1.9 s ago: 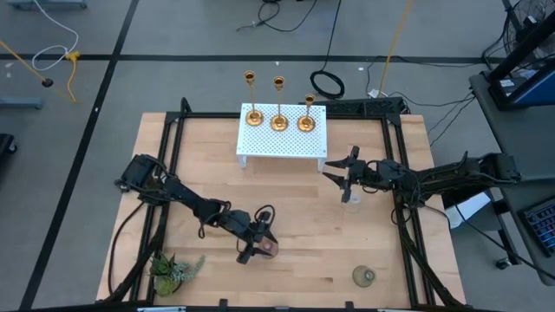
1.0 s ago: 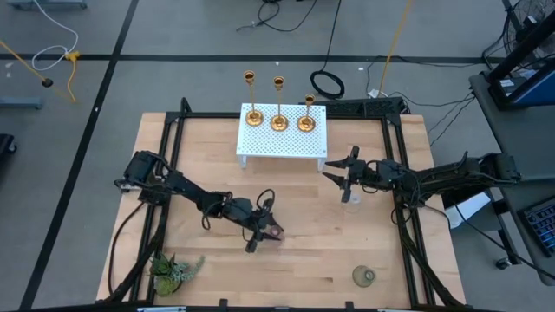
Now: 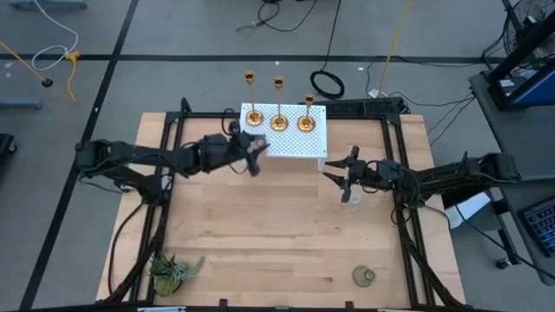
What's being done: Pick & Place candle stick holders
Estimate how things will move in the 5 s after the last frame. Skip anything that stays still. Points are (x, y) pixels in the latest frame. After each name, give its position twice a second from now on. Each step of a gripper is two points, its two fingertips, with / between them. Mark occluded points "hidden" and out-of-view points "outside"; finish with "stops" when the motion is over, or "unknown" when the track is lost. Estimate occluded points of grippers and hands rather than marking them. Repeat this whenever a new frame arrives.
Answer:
pink glass candle holder: (258, 146) (256, 139) (254, 133) (256, 136) (257, 135) stops
clear glass candle holder: (351, 201) (351, 201) (351, 201) (351, 201) (351, 201) (351, 201) (351, 201) (351, 201) (351, 201) (349, 202) (341, 207)
robot's left gripper: (265, 136)/(269, 143) (258, 124)/(263, 132) (253, 123)/(261, 134) (253, 123)/(261, 136) (253, 124)/(261, 137) (245, 122)/(253, 135) (238, 123)/(246, 136) stops
robot's right gripper: (323, 170)/(325, 162) (323, 170)/(325, 162) (323, 184)/(323, 174) (324, 192)/(322, 178) (333, 201)/(330, 187) (336, 205)/(334, 190) (345, 202)/(344, 189) (346, 204)/(346, 192) (344, 205)/(343, 193) (342, 200)/(342, 194) (335, 197)/(335, 192)

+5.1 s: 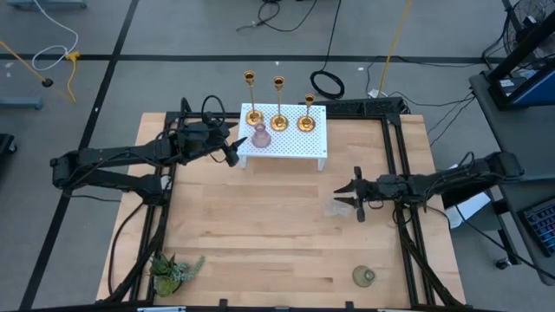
clear glass candle holder: (339, 208) (337, 217) (338, 227) (338, 231) (336, 226) (335, 214) (331, 202) (329, 194) (324, 183) (322, 175) (322, 174)
robot's right gripper: (334, 196)/(334, 191) (330, 208)/(329, 197) (343, 225)/(343, 215) (342, 234)/(340, 224) (338, 231)/(337, 224) (337, 212)/(336, 206) (335, 199)/(334, 193) (329, 193)/(327, 186) (328, 186)/(329, 176) (327, 182)/(330, 170) (329, 183)/(332, 171)

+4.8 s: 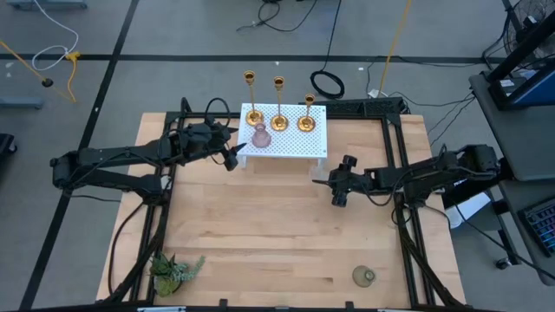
clear glass candle holder: (322, 174) (322, 174) (322, 174) (321, 175) (318, 175) (317, 174) (311, 173) stops
robot's left gripper: (238, 130)/(246, 143) (238, 130)/(246, 143) (239, 129)/(246, 143) (239, 130)/(246, 143) (239, 130)/(246, 143) (239, 130)/(246, 143) (244, 139)/(250, 152) (256, 168)/(261, 182) (278, 180)/(285, 191) (293, 178)/(301, 189) (295, 170)/(303, 181)

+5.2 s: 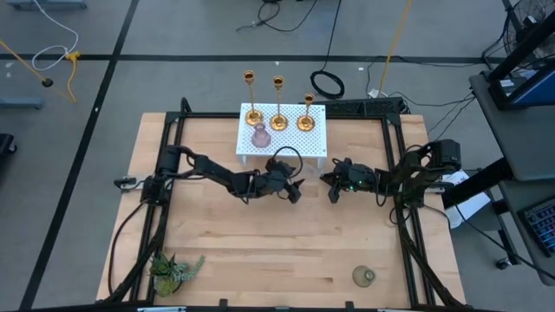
clear glass candle holder: (310, 172) (310, 174) (310, 176) (309, 180) (306, 183) (301, 184) (290, 179) (255, 174) (246, 184) (250, 187) (255, 188)
robot's left gripper: (295, 169)/(303, 179) (298, 168)/(306, 178) (304, 177)/(309, 184) (308, 186)/(309, 187) (308, 190)/(308, 191) (303, 188)/(304, 189) (289, 182)/(289, 184) (250, 172)/(250, 174) (245, 192)/(244, 194) stops
robot's right gripper: (319, 175)/(320, 174) (319, 176)/(319, 175) (318, 179)/(318, 178) (317, 189)/(318, 186) (324, 196)/(323, 186) (329, 190)/(327, 179) (321, 189)/(321, 176) (315, 187)/(315, 174) (277, 186)/(279, 172) (262, 191)/(263, 176) (256, 195)/(255, 180)

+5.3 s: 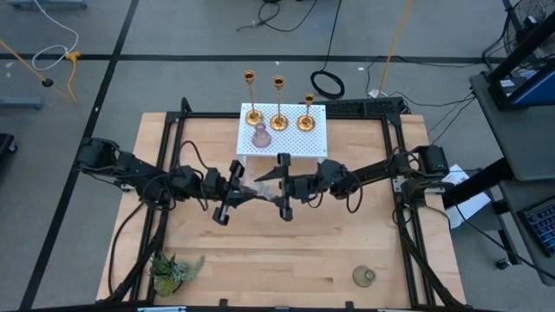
clear glass candle holder: (258, 188) (258, 186) (258, 186) (259, 183) (263, 176) (273, 159) (284, 143) (287, 139) stops
robot's left gripper: (257, 193)/(256, 194) (258, 191)/(257, 194) (261, 191)/(259, 197) (265, 183)/(263, 196) (265, 176)/(266, 188) stops
robot's right gripper: (256, 197)/(256, 182) (257, 196)/(257, 186) (255, 193)/(255, 183) (255, 189)/(255, 180) (257, 176)/(259, 167) (264, 158)/(268, 150) (278, 132)/(284, 127) (278, 130)/(282, 125) (277, 130)/(285, 122) (276, 136)/(283, 126) (291, 148)/(299, 137)

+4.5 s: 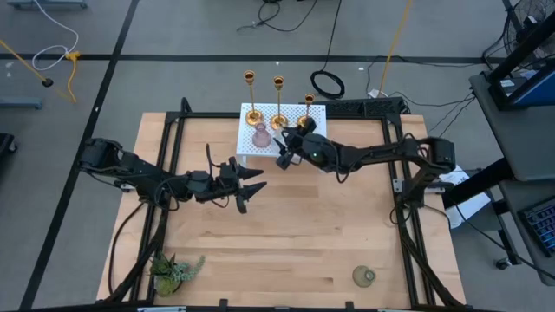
green glass candle holder: (363, 276) (363, 276) (363, 276) (363, 276) (363, 276) (363, 276) (350, 267) (335, 255) stops
robot's left gripper: (264, 172)/(267, 183) (264, 175)/(266, 187) (264, 175)/(266, 187) (264, 175)/(266, 186) (263, 163)/(267, 173) stops
robot's right gripper: (276, 136)/(283, 126) (291, 148)/(299, 137) (318, 203)/(321, 192) (354, 257)/(353, 246) (378, 276)/(377, 265) (379, 283)/(376, 272) (363, 271)/(359, 259) (346, 253)/(344, 242) (348, 259)/(345, 247) (342, 254)/(340, 242) (346, 263)/(342, 245)

